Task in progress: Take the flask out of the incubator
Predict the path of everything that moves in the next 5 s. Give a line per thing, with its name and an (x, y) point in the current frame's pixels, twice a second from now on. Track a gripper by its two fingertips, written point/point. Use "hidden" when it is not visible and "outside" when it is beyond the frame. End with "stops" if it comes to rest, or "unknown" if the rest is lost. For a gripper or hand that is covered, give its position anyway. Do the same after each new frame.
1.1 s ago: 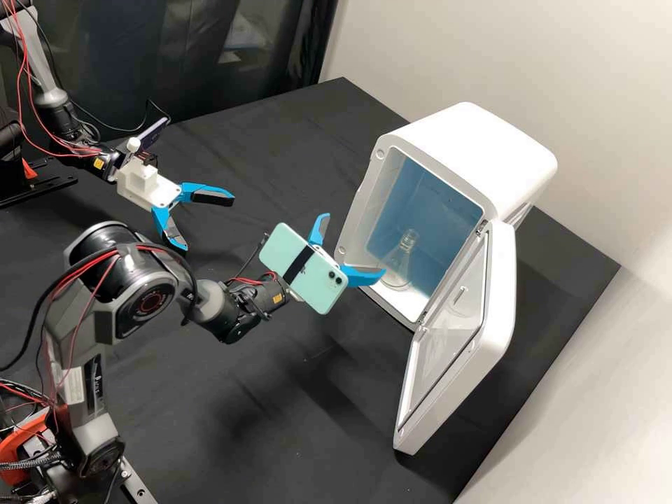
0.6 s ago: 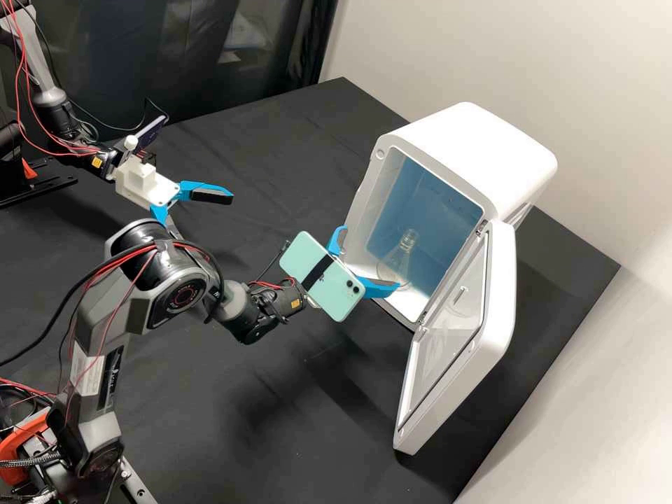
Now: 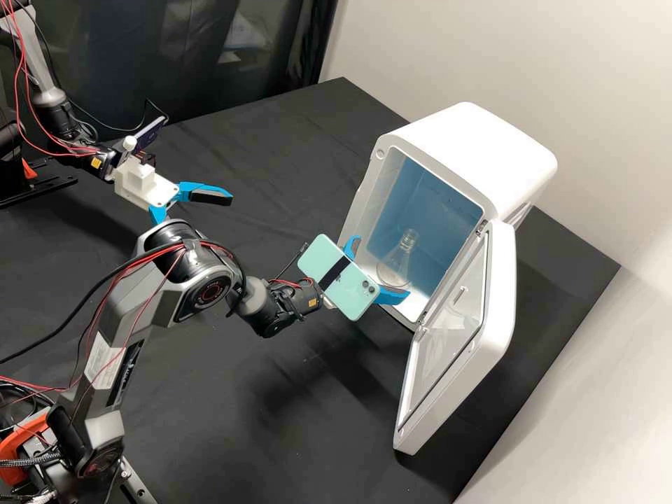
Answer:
right gripper: (360, 237)/(410, 293) (363, 231)/(412, 286) (371, 231)/(418, 288) (377, 232)/(423, 288) (385, 226)/(433, 279) (390, 225)/(437, 277) (391, 227)/(435, 277) (395, 233)/(431, 274) (400, 242)/(426, 271) stops

